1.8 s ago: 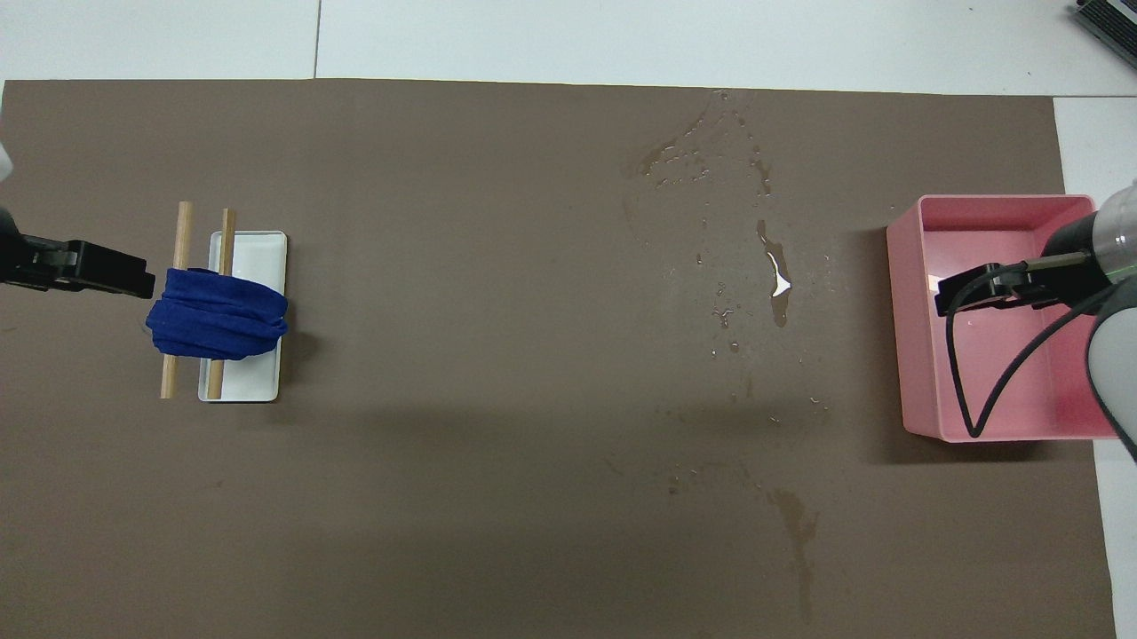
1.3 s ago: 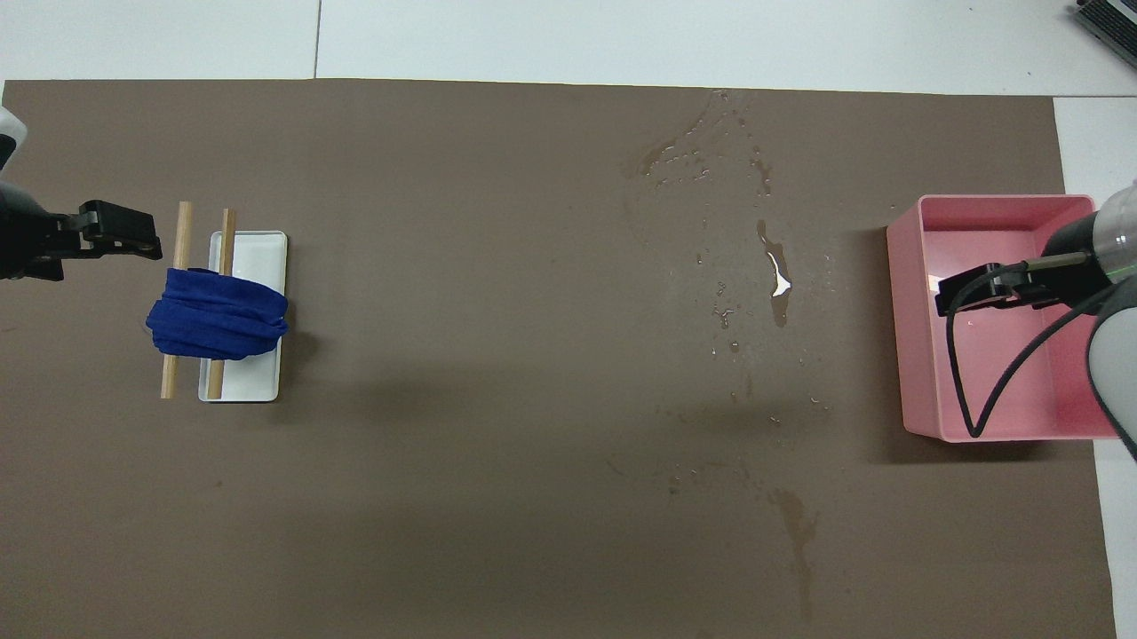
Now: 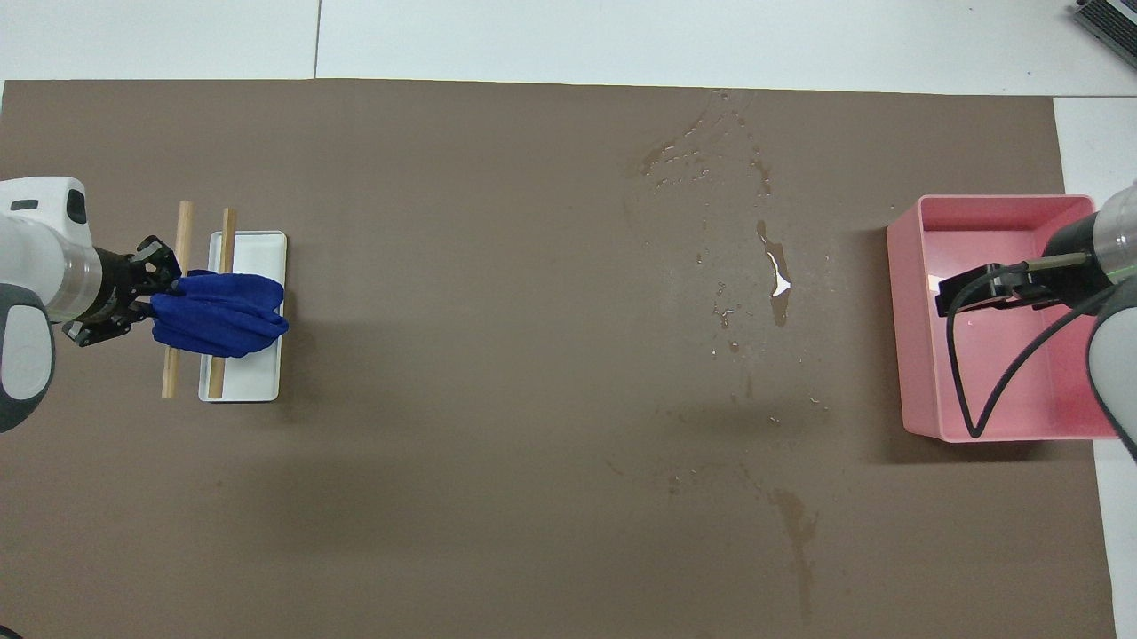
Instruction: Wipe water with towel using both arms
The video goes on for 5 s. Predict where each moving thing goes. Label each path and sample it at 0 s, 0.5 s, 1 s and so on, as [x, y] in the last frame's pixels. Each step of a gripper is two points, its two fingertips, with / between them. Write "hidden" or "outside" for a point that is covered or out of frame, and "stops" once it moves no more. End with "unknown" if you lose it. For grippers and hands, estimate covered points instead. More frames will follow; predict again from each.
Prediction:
blue towel: [219, 314] [216, 312] [223, 299] [391, 294] [520, 305] [589, 293] [601, 293] [610, 296] [725, 331] [757, 339] [785, 309]
robot's left gripper: [173, 287]/[154, 308] [168, 293]/[157, 304] [227, 262]/[221, 274] [377, 261]/[376, 276] [517, 275]/[518, 289] [586, 279]/[588, 294] [591, 280]/[593, 295] [582, 261]/[589, 307] [483, 181]/[466, 270] [366, 202]/[297, 249] [208, 257]/[121, 257]
robot's right gripper: [1031, 298]/[942, 305] [1017, 299]/[931, 317] [964, 317]/[887, 321] [736, 354]/[686, 301] [640, 308]/[643, 226] [582, 312]/[595, 234] [582, 282]/[582, 264] [616, 329]/[609, 321] [718, 328]/[709, 327] [767, 344]/[759, 347] [795, 302]/[787, 306]

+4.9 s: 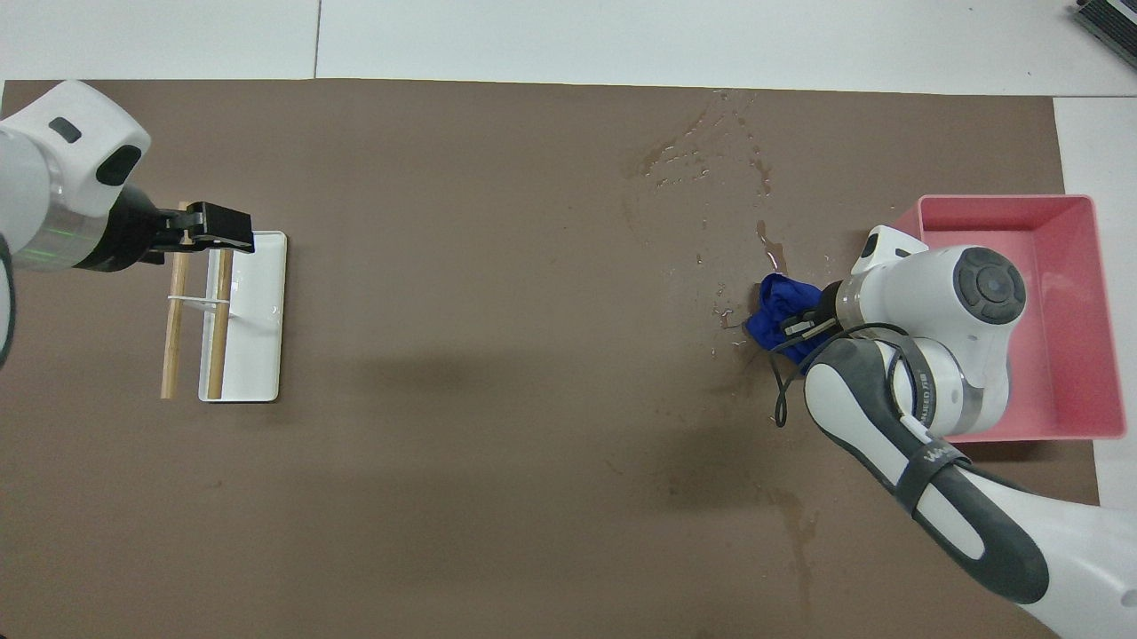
blue towel: [785, 314] [783, 293] [771, 234] [754, 207] [758, 185] [797, 180] [887, 216] [997, 262] [1041, 289] [1009, 324] [988, 357]
robot's left gripper: [247, 238]/[163, 250] [168, 286]/[74, 277] stops
robot's right gripper: [797, 316]/[789, 319] [787, 259]/[780, 262] [779, 226]/[771, 230] [760, 206]/[753, 211] [775, 170]/[770, 178] [832, 174]/[825, 182] [949, 231]/[941, 239] [1082, 262]/[1075, 271] [1035, 309]/[1028, 317] [1060, 294]/[1020, 340] [1079, 331]/[993, 374]

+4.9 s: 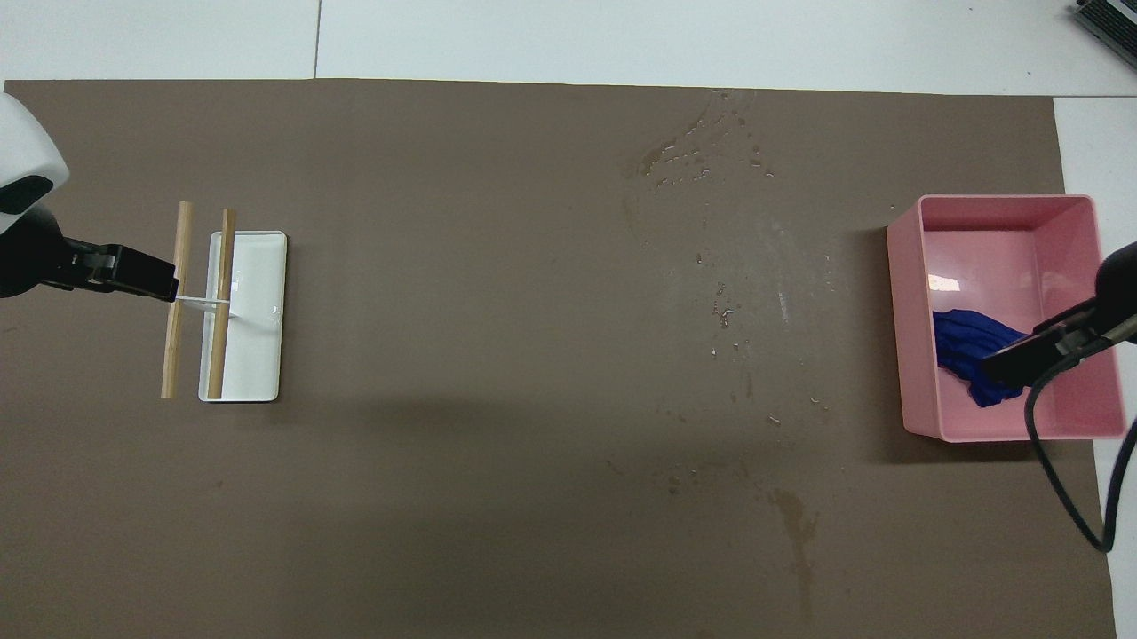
robot's right gripper: [1073, 321]/[992, 368] [1077, 380]/[981, 399] [994, 375]/[898, 389] [991, 367]/[897, 380] [980, 332]/[887, 346] [980, 332]/[888, 346] [992, 333]/[899, 344] [1010, 325]/[915, 337] [1025, 317]/[927, 328] [1080, 321]/[974, 331] [1087, 323]/[979, 333]

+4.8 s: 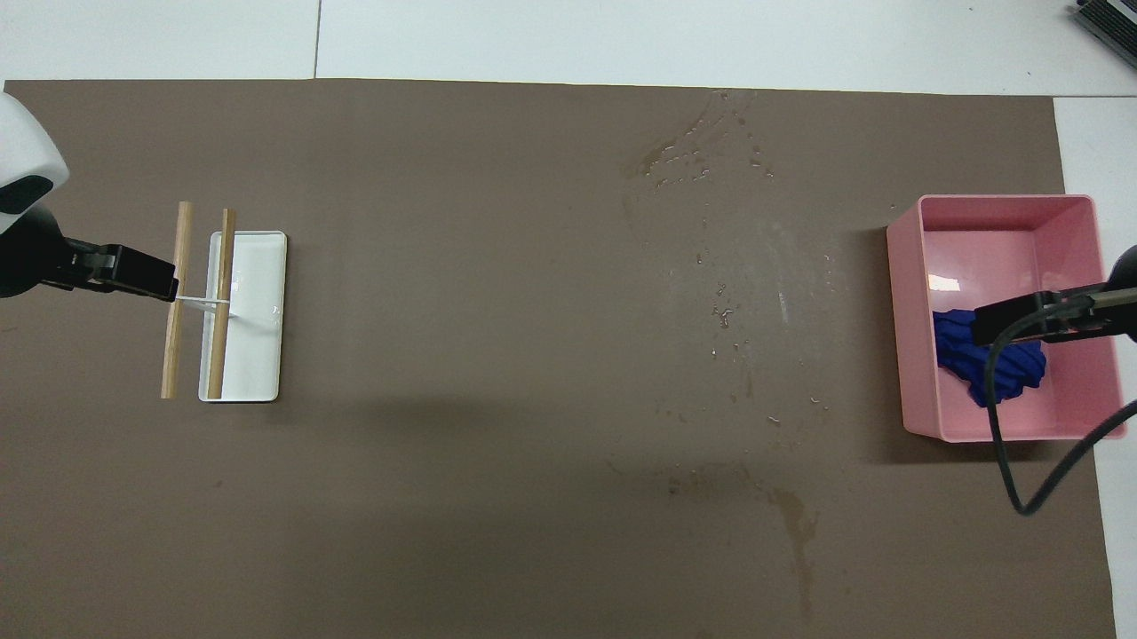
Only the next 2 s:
robot's right gripper: [1087, 323]/[979, 333] [1087, 323]/[979, 333] [1077, 324]/[971, 334] [1087, 324]/[981, 332] [1051, 319]/[954, 323]

